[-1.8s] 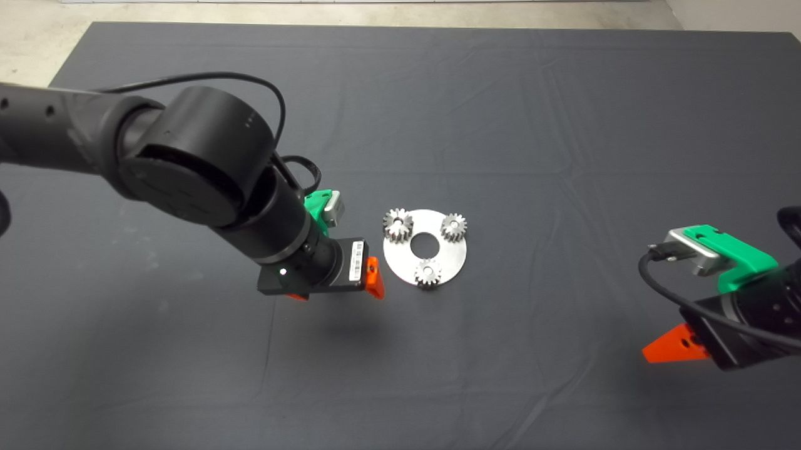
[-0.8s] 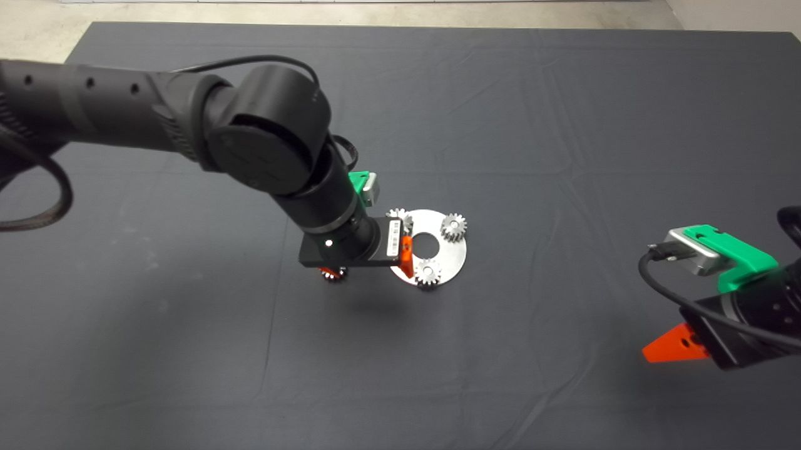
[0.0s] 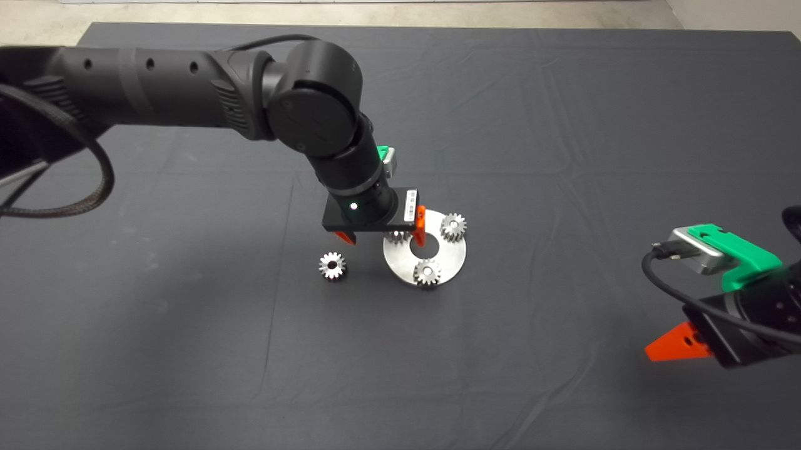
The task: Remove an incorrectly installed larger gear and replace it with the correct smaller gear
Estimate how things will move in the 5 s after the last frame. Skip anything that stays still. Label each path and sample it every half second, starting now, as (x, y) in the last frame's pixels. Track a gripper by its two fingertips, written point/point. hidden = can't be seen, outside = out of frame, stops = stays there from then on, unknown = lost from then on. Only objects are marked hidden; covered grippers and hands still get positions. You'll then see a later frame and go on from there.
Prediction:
robot's left gripper: (362, 246)/(419, 245) (379, 259)/(433, 259) (376, 245)/(428, 245) (388, 231)/(438, 231) (390, 228)/(440, 229) (374, 227)/(424, 229) (378, 222)/(428, 226) stops

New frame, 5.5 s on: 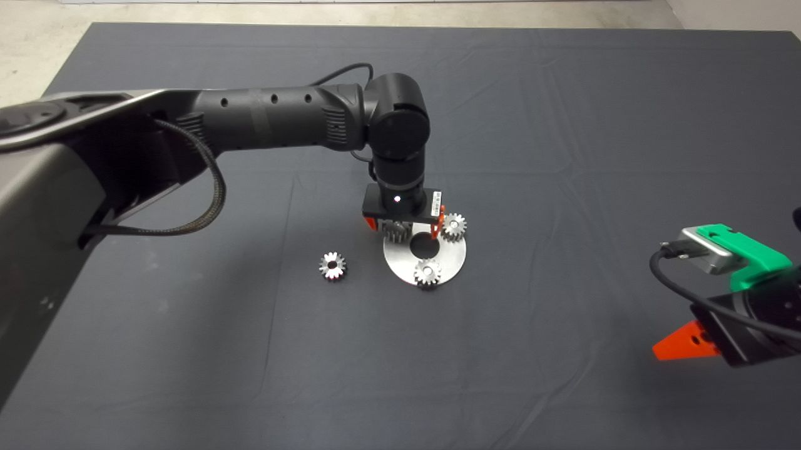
robot's left gripper: (384, 231)/(433, 234) (384, 230)/(432, 233) (382, 228)/(433, 231) (382, 228)/(431, 231) (385, 228)/(428, 231) (385, 228)/(428, 230) (387, 227)/(425, 230) (388, 227)/(421, 229) (389, 227)/(418, 229) stops

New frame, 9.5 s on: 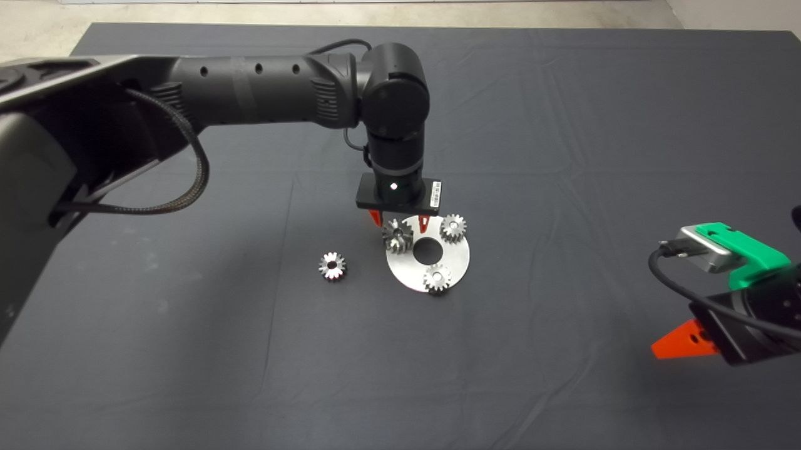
robot's left gripper: (389, 226)/(422, 228) (384, 231)/(424, 233) (383, 230)/(429, 233) (382, 229)/(430, 233) (382, 241)/(428, 244) (376, 230)/(421, 234) stops

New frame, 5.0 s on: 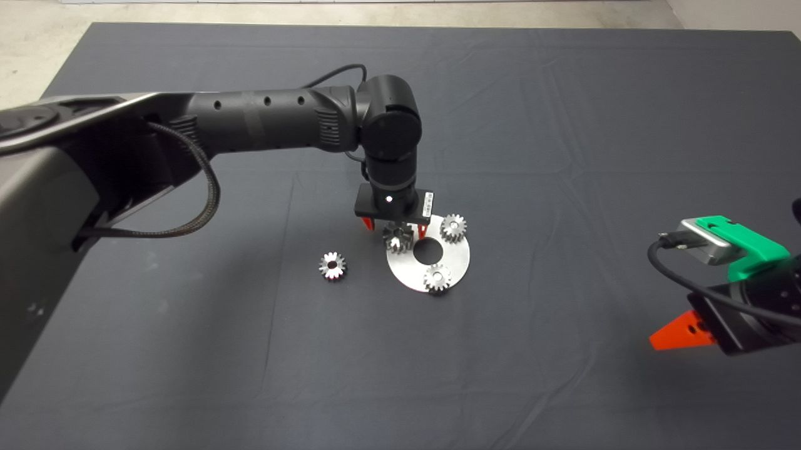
large silver gear: (398, 236) (398, 236) (398, 236) (398, 236) (398, 236) (398, 236) (398, 236) (398, 234) (394, 203) (388, 199) (352, 229)
robot's left gripper: (380, 230)/(421, 234) (381, 231)/(420, 234) (384, 232)/(418, 235) (385, 232)/(417, 234) (388, 232)/(415, 234) (390, 232)/(414, 234) (391, 232)/(413, 234) (391, 233)/(413, 234) (388, 197)/(411, 198) (382, 195)/(406, 196) (296, 218)/(320, 217)

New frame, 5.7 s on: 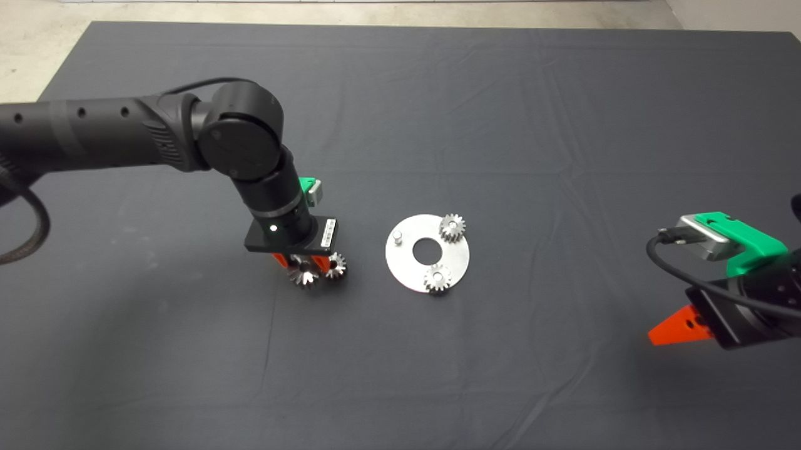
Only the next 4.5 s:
large silver gear: (303, 269) (300, 269) (297, 269) (297, 269) (298, 271) (297, 276) (287, 273) (284, 273) (290, 275) (294, 275)
robot's left gripper: (297, 264)/(321, 265) (296, 268)/(319, 268) (291, 266)/(315, 266) (293, 266)/(314, 267) (295, 268)/(314, 268) (295, 274)/(313, 274) (284, 270)/(303, 269) (281, 270)/(299, 269) (286, 272)/(305, 271) (291, 272)/(314, 272)

